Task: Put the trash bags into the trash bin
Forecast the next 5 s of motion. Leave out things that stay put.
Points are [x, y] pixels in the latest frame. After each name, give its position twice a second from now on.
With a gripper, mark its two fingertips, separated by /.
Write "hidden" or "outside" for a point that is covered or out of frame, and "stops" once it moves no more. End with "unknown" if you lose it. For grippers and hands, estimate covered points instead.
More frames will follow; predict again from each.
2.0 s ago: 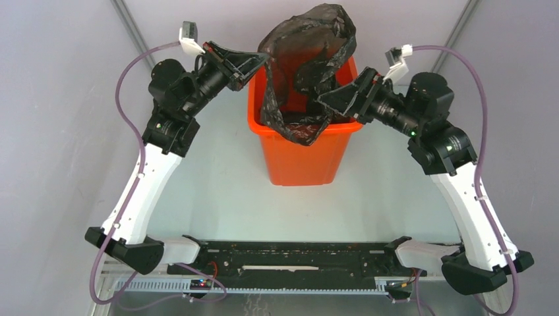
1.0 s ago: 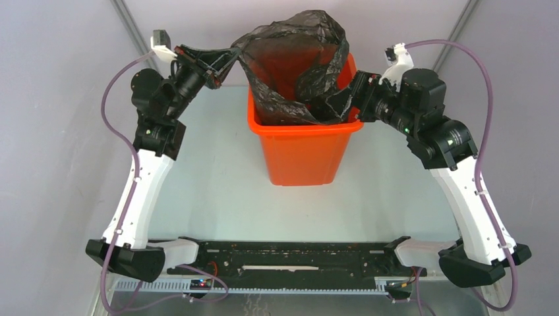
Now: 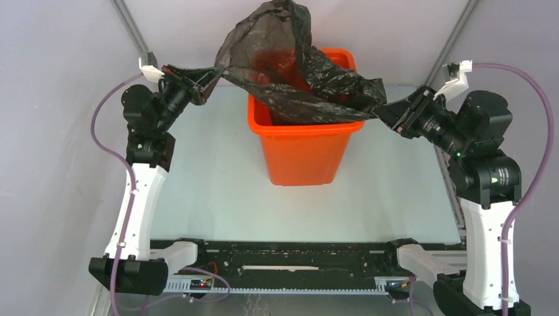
black trash bag: [294, 68] [290, 90] [295, 99] [298, 104] [301, 108] [303, 111] [303, 110] [303, 108] [311, 105] [307, 102] [307, 102]
robot's left gripper: [222, 68]/[222, 68] [220, 101]/[220, 101] [224, 131]/[224, 131] [235, 136]/[235, 136] [250, 136]/[250, 135] [250, 136]/[250, 136] [251, 136]/[251, 136] [248, 136]/[249, 136] [242, 140]/[242, 140] [214, 143]/[229, 137] [227, 83]/[248, 81]
robot's right gripper: [372, 107]/[377, 109] [356, 127]/[356, 127] [369, 135]/[369, 135] [367, 138]/[367, 138] [369, 133]/[378, 136] [381, 131]/[404, 131] [321, 114]/[343, 99] [304, 98]/[334, 82] [340, 62]/[352, 57] [321, 65]/[329, 60] [320, 68]/[329, 65]

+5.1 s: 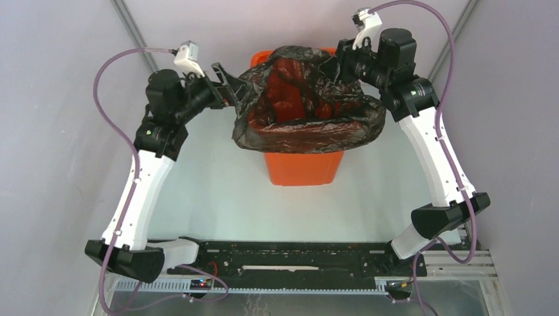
black trash bag: [307, 102] [310, 99] [308, 98] [307, 99] [306, 95] [303, 87] [301, 82] [301, 85] [300, 88] stops
robot's left gripper: [230, 86]/[251, 83] [248, 76]/[250, 75] [249, 69]/[250, 69] [248, 74]/[249, 73] [249, 70]/[250, 70] [252, 53]/[253, 52] [251, 48]/[253, 47] [259, 53]/[260, 51] [261, 62]/[262, 60] [257, 101]/[259, 96] [231, 104]/[243, 86]
robot's right gripper: [321, 66]/[330, 63] [341, 43]/[357, 45] [335, 77]/[362, 71] [321, 105]/[348, 81] [341, 81]/[343, 79] [348, 49]/[348, 49] [352, 53]/[352, 53] [359, 53]/[359, 53] [356, 69]/[356, 69] [359, 90]/[362, 92] [375, 82]/[395, 93]

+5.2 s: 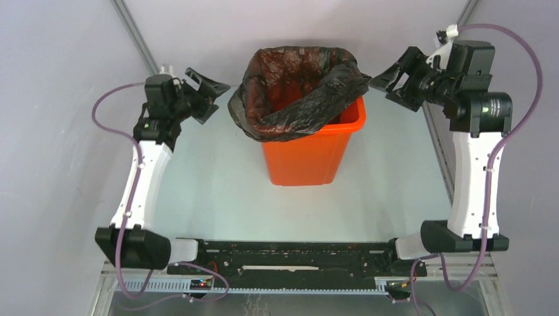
black trash bag: [298, 92] [300, 92] [304, 94] [309, 100] [311, 104] [311, 106] [312, 106] [312, 105] [314, 105] stops
orange trash bin: [305, 117] [307, 117] [308, 117] [309, 116] [310, 116] [310, 116] [310, 116] [311, 116] [314, 116] stops
robot's left gripper: [218, 106]/[228, 87] [245, 121]/[247, 105] [249, 123]/[251, 106] [250, 123]/[251, 115] [257, 126]/[257, 126] [261, 131]/[261, 131] [262, 130]/[263, 128] [264, 131]/[265, 130] [267, 135]/[268, 133] stops
robot's right gripper: [369, 82]/[387, 95] [341, 93]/[349, 107] [352, 106]/[352, 106] [365, 140]/[365, 140] [356, 159]/[358, 160] [372, 146]/[387, 156] [373, 99]/[385, 109] [347, 122]/[355, 130] [364, 103]/[385, 117] [361, 62]/[391, 69] [293, 89]/[320, 86]

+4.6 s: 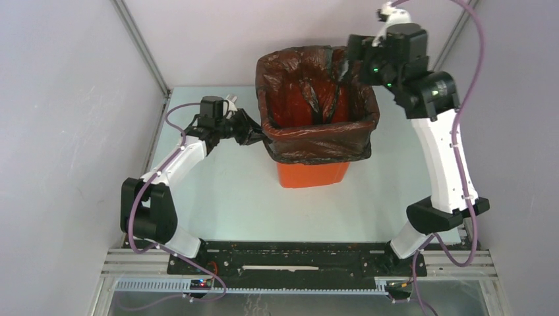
black trash bag: [316, 106] [317, 105] [319, 104] [320, 104] [320, 105] [321, 105] [321, 105] [321, 105] [321, 105] [340, 99] [378, 87]
orange trash bin: [316, 116] [317, 115] [319, 115] [320, 114] [320, 114] [321, 114] [321, 114] [321, 114] [321, 114] [339, 110] [377, 99]
robot's left gripper: [269, 136]/[271, 134] [269, 137]/[271, 134] [271, 138]/[273, 135] [272, 140]/[275, 137] [272, 141]/[275, 137] [273, 142]/[276, 138] [269, 143]/[276, 136] [256, 136]/[267, 127] [253, 153]/[263, 140] [281, 150]/[289, 136] [319, 125]/[326, 111]
robot's right gripper: [340, 65]/[371, 68] [291, 94]/[317, 91] [287, 79]/[312, 78] [286, 78]/[312, 77] [292, 113]/[317, 109] [291, 128]/[315, 125] [288, 116]/[313, 113] [312, 88]/[340, 87] [343, 138]/[365, 133] [379, 171]/[394, 166] [380, 169]/[398, 169]

